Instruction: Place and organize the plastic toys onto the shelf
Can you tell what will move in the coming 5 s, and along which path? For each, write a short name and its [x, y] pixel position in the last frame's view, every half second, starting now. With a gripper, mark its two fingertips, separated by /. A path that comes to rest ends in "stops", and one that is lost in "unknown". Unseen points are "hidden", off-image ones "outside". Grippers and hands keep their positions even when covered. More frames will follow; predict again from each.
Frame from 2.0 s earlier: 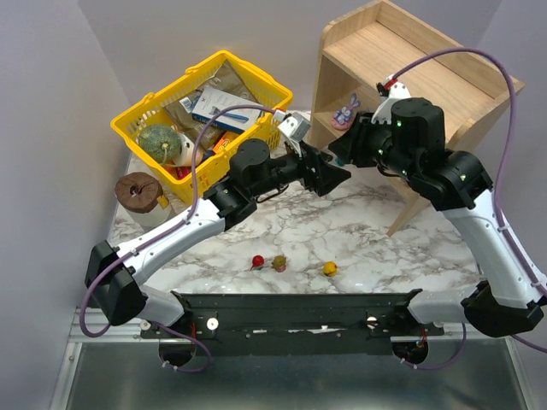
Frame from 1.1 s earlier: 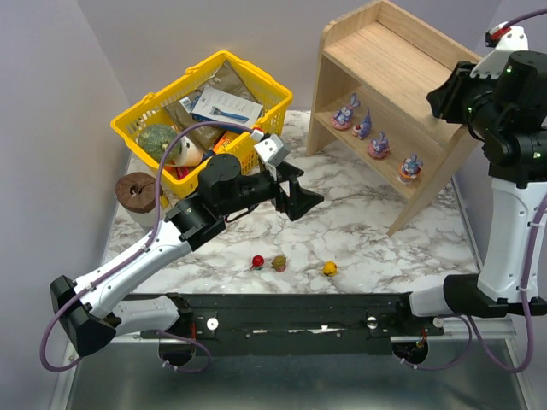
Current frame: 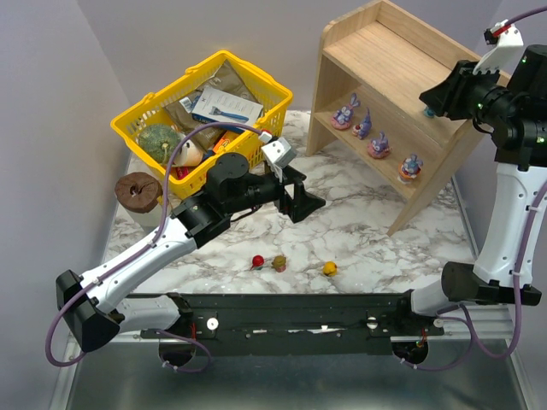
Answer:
olive-haired figurine in pink dress: [279, 263] [279, 263] [279, 263] [279, 263] [279, 263] [279, 263] [279, 263] [279, 263] [279, 263] [277, 250] [273, 228]
robot's left gripper: [307, 178]/[326, 201] [308, 179]/[326, 202] [309, 179]/[327, 202] [309, 179]/[327, 202] [305, 176]/[325, 197] [275, 161]/[301, 173] [250, 153]/[278, 157] [232, 148]/[261, 151] [220, 138]/[250, 141] stops
robot's right gripper: [424, 95]/[434, 94] [420, 95]/[430, 94] [418, 95]/[434, 94] [416, 92]/[444, 91] [421, 94]/[456, 84] [379, 138]/[401, 120] [295, 248]/[306, 227] [276, 260]/[282, 240] [276, 265]/[281, 245] [277, 257]/[278, 253] [271, 227]/[276, 221]

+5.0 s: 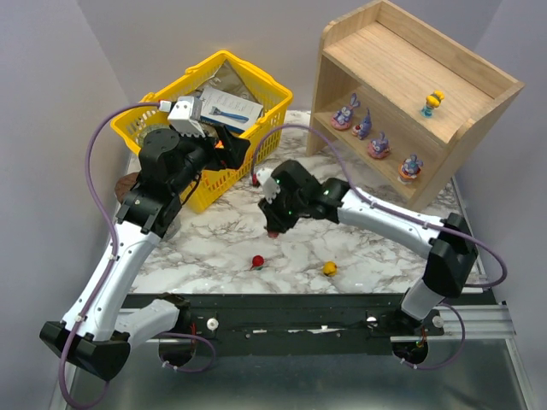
olive-haired figurine in pink dress: [273, 228] [320, 147] [366, 106] [391, 83] [393, 77] [380, 83] [386, 83] [396, 87] [397, 90] stops
robot's left gripper: [219, 138]/[248, 141] [224, 144]/[252, 147] [231, 150]/[258, 152] [235, 155]/[261, 157] [236, 173]/[261, 174] [241, 177]/[265, 178] [243, 180]/[267, 181] stops
robot's right gripper: [271, 227]/[276, 220] [317, 143]/[326, 139] [366, 103]/[377, 99] [401, 74]/[414, 69] [394, 73]/[406, 68] [379, 80]/[389, 76] [386, 80]/[396, 75] [397, 84]/[407, 79] [401, 90]/[411, 85] stops

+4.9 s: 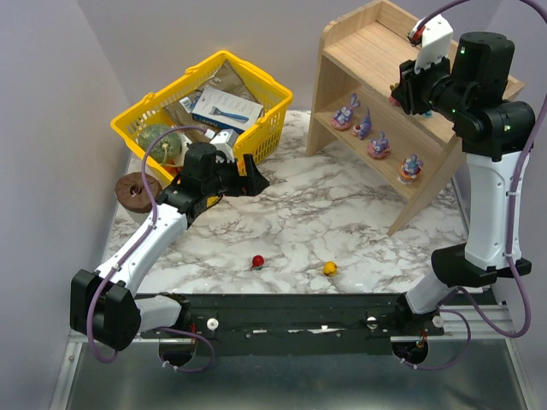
robot's right gripper: [398, 91]/[408, 85] [397, 88]/[411, 81] [396, 87]/[412, 79] [399, 85]/[412, 79] [399, 86]/[412, 79] [398, 85]/[410, 77] [399, 83]/[411, 75] [397, 84]/[410, 74] [394, 84]/[414, 70] [397, 72]/[429, 57] [379, 123]/[407, 109]

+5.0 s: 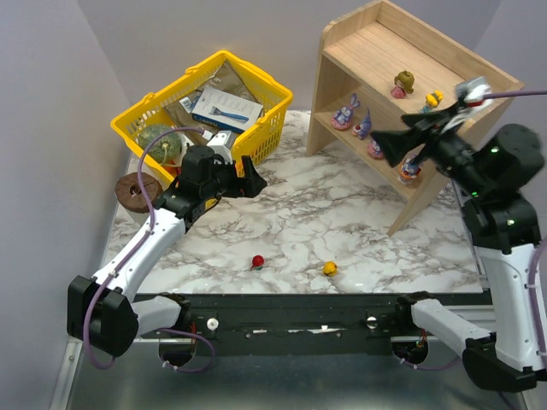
red-haired figurine with teal base: [257, 262] [257, 262] [257, 262] [257, 262] hidden hidden hidden hidden [297, 211] [297, 211] hidden
robot's left gripper: [243, 181]/[266, 183] [229, 225]/[254, 220] [206, 209]/[233, 202] [203, 205]/[232, 201] [203, 203]/[232, 202] [206, 203]/[235, 202] [212, 205]/[240, 203] [217, 203]/[244, 203] [230, 191]/[256, 195] [280, 204]/[302, 213] [290, 204]/[308, 212]
robot's right gripper: [371, 130]/[399, 116] [298, 228]/[315, 210] [267, 272]/[274, 248] [253, 272]/[258, 249] [257, 263]/[260, 253] [271, 235]/[280, 229] [294, 215]/[304, 212] [291, 219]/[311, 212] [290, 188]/[316, 181] [308, 175]/[338, 167] [330, 160]/[363, 152]

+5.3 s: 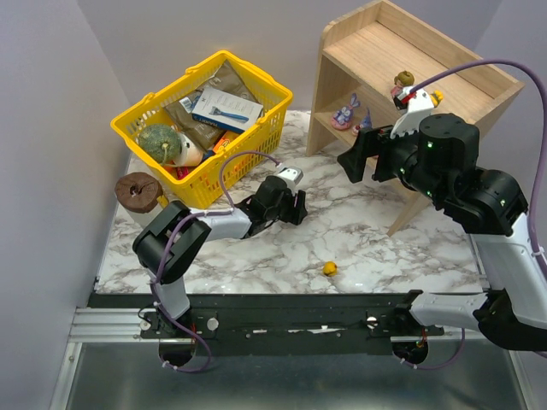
red-haired figurine with teal base: hidden hidden hidden hidden [304, 137] [302, 133] hidden hidden hidden [307, 127] [308, 126]
robot's left gripper: [292, 207]/[307, 213] [294, 208]/[306, 214] [297, 208]/[306, 212] [304, 183]/[314, 185] [304, 142]/[316, 140] [297, 129]/[309, 126] [299, 130]/[311, 127] [299, 123]/[310, 120] [286, 114]/[312, 111] [293, 110]/[314, 117] [301, 120]/[311, 126]
robot's right gripper: [341, 155]/[375, 147] [345, 154]/[380, 146] [350, 155]/[386, 147] [358, 151]/[395, 145] [335, 161]/[365, 145] [307, 149]/[333, 125] [294, 140]/[315, 119] [299, 131]/[304, 125] [301, 129]/[307, 124] [300, 136]/[305, 130] [301, 137]/[305, 131]

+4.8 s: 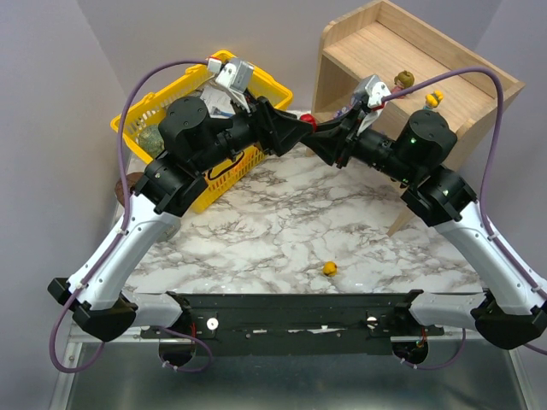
red-haired figurine with teal base: [308, 126] [308, 126] [306, 121] [305, 114] [302, 108] [304, 106] [318, 98] [344, 86] [367, 77] [374, 72] [374, 70]
robot's left gripper: [297, 116]/[312, 124] [302, 119]/[311, 125] [300, 113]/[309, 116] [299, 111]/[310, 114] [296, 105]/[306, 108] [298, 102]/[308, 106] [308, 95]/[319, 99] [343, 78]/[352, 83] [361, 72]/[370, 79] [368, 63]/[377, 71] [366, 62]/[375, 69]
robot's right gripper: [301, 135]/[306, 129] [302, 137]/[306, 131] [296, 133]/[313, 111] [295, 125]/[307, 112] [304, 114]/[304, 114] [306, 111]/[306, 111] [304, 117]/[335, 96] [401, 92]/[445, 86] [426, 107]/[470, 104] [426, 114]/[469, 111] [431, 117]/[474, 115]

